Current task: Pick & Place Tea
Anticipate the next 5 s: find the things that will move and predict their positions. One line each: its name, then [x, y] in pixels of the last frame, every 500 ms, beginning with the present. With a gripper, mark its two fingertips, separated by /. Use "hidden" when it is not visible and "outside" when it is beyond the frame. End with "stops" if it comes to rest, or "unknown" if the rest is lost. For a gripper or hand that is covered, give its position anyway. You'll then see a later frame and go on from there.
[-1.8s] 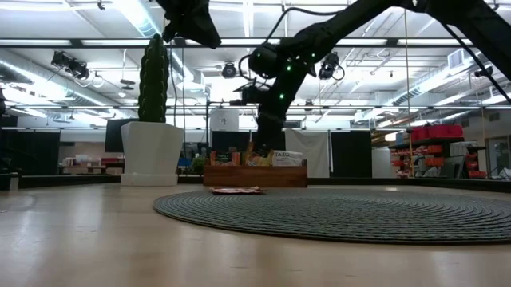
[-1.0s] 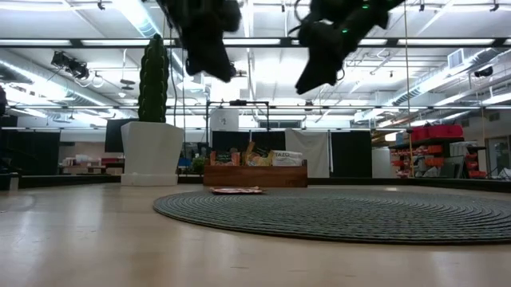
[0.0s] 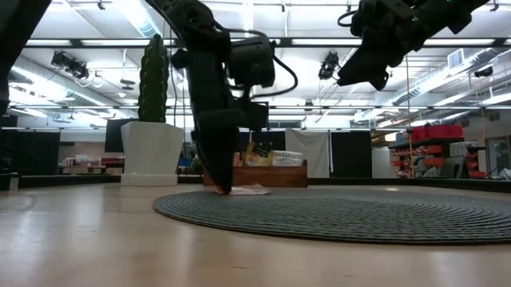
red tea packet: [243, 190] [256, 145] [270, 101] [283, 57] [291, 48] [297, 40] [303, 39] [309, 40] [301, 41] [293, 41] [274, 61]
robot's left gripper: [220, 191]/[224, 192] [223, 196]/[225, 196] [246, 145]/[247, 145] [276, 65]/[279, 64] [292, 44]/[295, 42] [292, 44]/[295, 42] [289, 35]/[293, 33] [285, 16]/[295, 2] [285, 32]/[293, 11] [285, 37]/[289, 25] [284, 38]/[284, 38]
robot's right gripper: [339, 77]/[338, 84] [337, 76]/[336, 83] [331, 69]/[331, 77] [312, 45]/[315, 57] [298, 31]/[301, 51] [299, 36]/[299, 40] [302, 38]/[302, 38] [317, 45]/[317, 45] [312, 46]/[312, 46] [301, 43]/[301, 43] [300, 42]/[300, 43]

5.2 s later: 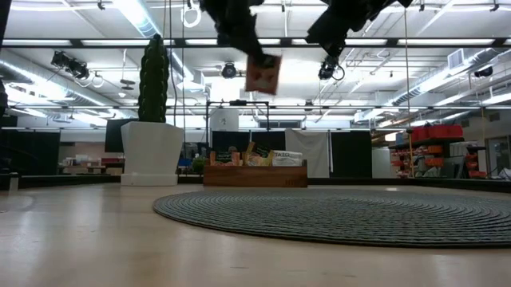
red tea packet: [263, 74] [245, 105] [238, 133] [228, 150] [226, 155] [225, 157] [225, 166] stops
robot's left gripper: [267, 57]/[267, 57] [247, 91]/[247, 91] [235, 125]/[235, 125] [230, 139]/[230, 139] [228, 144]/[228, 144] [226, 144]/[226, 145] [224, 143]/[227, 146] [238, 110]/[243, 110] [270, 44]/[270, 44] [205, 45]/[205, 44] [161, 48]/[161, 47]
robot's right gripper: [307, 35]/[305, 41] [323, 40]/[318, 54] [314, 40]/[312, 53] [307, 36]/[306, 50] [304, 33]/[303, 47] [304, 34]/[303, 47] [304, 35]/[303, 48] [309, 48]/[309, 59] [326, 57]/[325, 67] [341, 66]/[340, 79] [338, 62]/[337, 76]

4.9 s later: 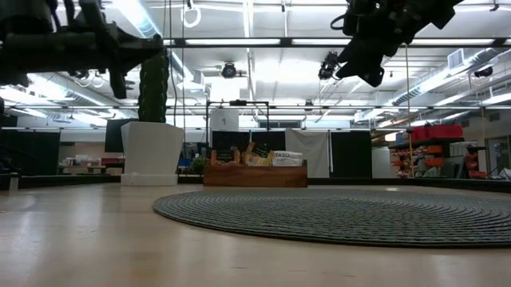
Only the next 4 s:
robot's left gripper: [166, 46]/[166, 46] [153, 65]/[153, 65] [141, 78]/[141, 77] [141, 81]/[141, 80] [141, 78]/[141, 76] stops
robot's right gripper: [338, 62]/[337, 76] [338, 62]/[338, 76] [337, 64]/[338, 78] [338, 63]/[338, 78] [380, 54]/[380, 55] outside outside outside [402, 57]/[402, 57]

